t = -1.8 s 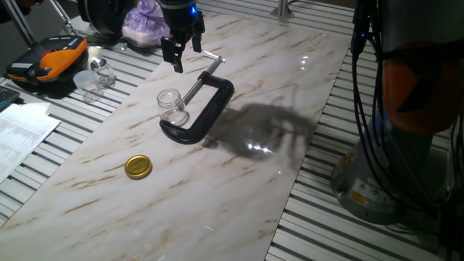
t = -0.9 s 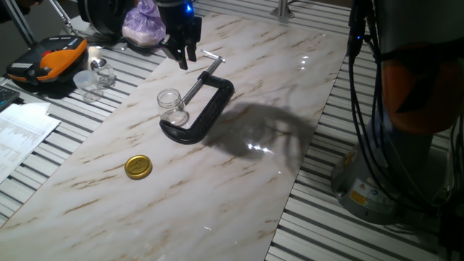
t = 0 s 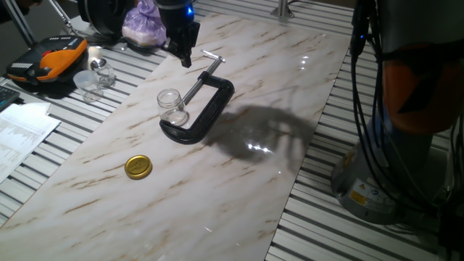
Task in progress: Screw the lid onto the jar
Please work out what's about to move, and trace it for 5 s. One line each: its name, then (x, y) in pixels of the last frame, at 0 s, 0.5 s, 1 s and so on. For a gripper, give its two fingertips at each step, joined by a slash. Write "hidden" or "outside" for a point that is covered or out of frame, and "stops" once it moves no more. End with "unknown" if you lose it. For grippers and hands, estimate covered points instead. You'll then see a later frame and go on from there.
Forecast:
gripper: (187, 64)/(187, 64) (183, 68)/(183, 68) (179, 73)/(179, 73) (175, 79)/(175, 79) (173, 87)/(173, 87) (170, 96)/(170, 96) (170, 103)/(170, 103) (172, 113)/(172, 113) stops

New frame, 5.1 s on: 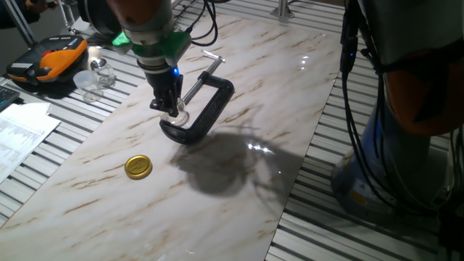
gripper: (173, 114)/(173, 114) (173, 114)/(173, 114) (171, 117)/(171, 117) (163, 122)/(163, 122) (157, 131)/(157, 131) (150, 138)/(150, 138) (143, 144)/(143, 144) (138, 150)/(138, 150) (136, 153)/(136, 153) (136, 155)/(136, 155) (133, 156)/(133, 156)

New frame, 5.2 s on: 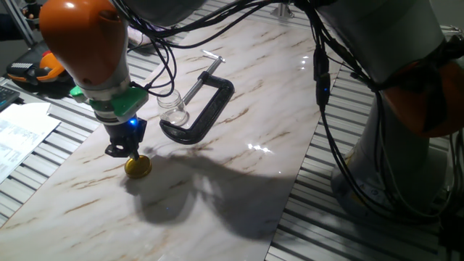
gripper: (133, 156)/(133, 156) (132, 156)/(132, 156) (132, 156)/(132, 156) (132, 156)/(132, 156) (132, 156)/(132, 156) (132, 156)/(132, 156) (132, 156)/(132, 156) (131, 156)/(132, 155) (131, 159)/(134, 156) (129, 163)/(137, 154) (127, 164)/(139, 151)

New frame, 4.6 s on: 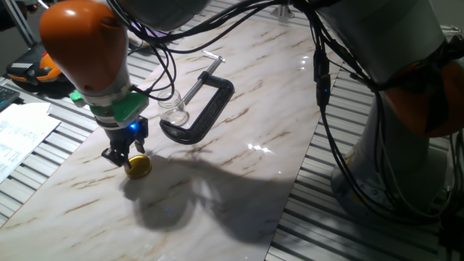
gripper: (128, 163)/(138, 152) (127, 164)/(139, 151) (125, 167)/(142, 148) (127, 168)/(144, 149) (124, 170)/(146, 147) (125, 172)/(147, 148) (126, 175)/(148, 152) stops

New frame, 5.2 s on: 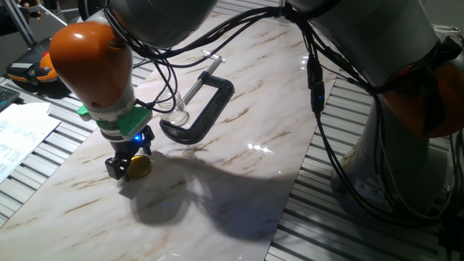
gold metal jar lid: (138, 167) (138, 167) (138, 167) (138, 167) (138, 167) (138, 167) (138, 165) (138, 160) (138, 155) (139, 150) (140, 144)
gripper: (125, 177)/(146, 153) (125, 177)/(146, 154) (125, 177)/(146, 154) (128, 176)/(144, 158) (128, 176)/(144, 158) (128, 176)/(144, 157) (128, 174)/(144, 155) (127, 167)/(143, 149) (128, 164)/(144, 145) (128, 158)/(144, 140) (129, 153)/(145, 135)

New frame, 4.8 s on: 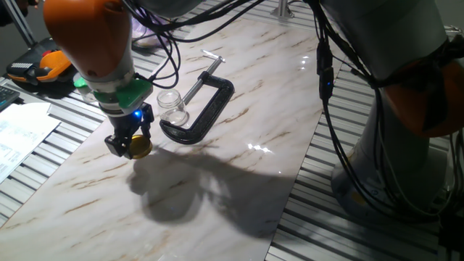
gold metal jar lid: (139, 146) (140, 142) (141, 137) (142, 132) (144, 127) (147, 122) (149, 117) (154, 112) (158, 108) stops
gripper: (128, 155)/(145, 137) (129, 151)/(146, 133) (130, 146)/(146, 128) (132, 141)/(148, 123) (134, 136)/(149, 118) (137, 130)/(152, 113) (141, 124)/(155, 107) (144, 121)/(157, 104) (150, 115)/(162, 98) stops

